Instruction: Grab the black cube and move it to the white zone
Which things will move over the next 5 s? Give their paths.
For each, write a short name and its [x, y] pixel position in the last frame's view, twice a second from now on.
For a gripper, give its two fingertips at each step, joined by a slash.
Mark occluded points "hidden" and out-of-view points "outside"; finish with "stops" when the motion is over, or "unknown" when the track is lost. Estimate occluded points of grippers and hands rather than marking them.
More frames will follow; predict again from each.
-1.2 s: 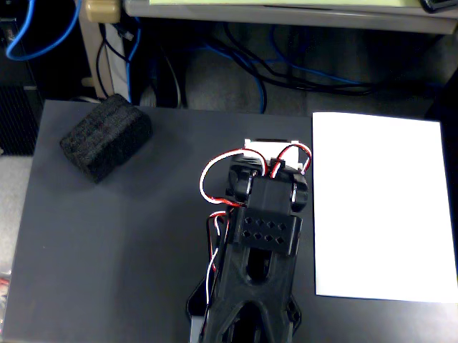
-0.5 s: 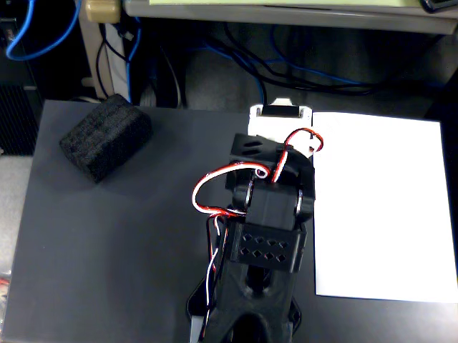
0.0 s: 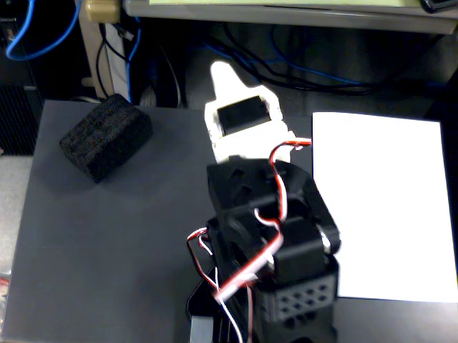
black foam block: [106, 137] [106, 137] [106, 137] [106, 137] [107, 140] [109, 127] [161, 112] [287, 111] [414, 109] [410, 126] [423, 140]
white robot gripper: [221, 69]/[218, 63] [139, 109]/[92, 69] [129, 122]/[64, 71] [124, 128]/[53, 70] [129, 153]/[79, 106] [132, 153]/[94, 111] [175, 138]/[150, 98] [285, 135]/[286, 97] [396, 131]/[422, 96] [390, 144]/[416, 111] [403, 154]/[431, 123]

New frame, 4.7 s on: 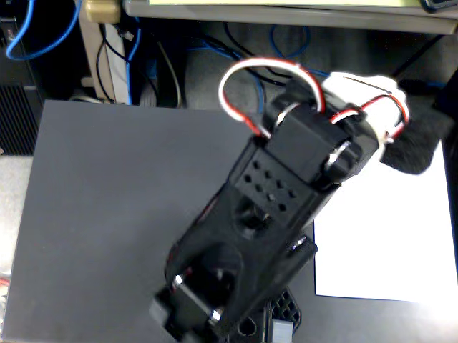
black foam block: [404, 132] [435, 145] [433, 153] [430, 162] [428, 170] [399, 176] [370, 182] stops
white robot gripper: [383, 150]/[408, 116] [417, 157]/[447, 127] [412, 170]/[444, 138] [407, 183]/[441, 148] [403, 197]/[438, 159] [403, 197]/[447, 149] [403, 197]/[457, 139] [380, 127]/[416, 52] [330, 79]/[344, 0] [274, 65]/[269, 19] [272, 86]/[272, 79]

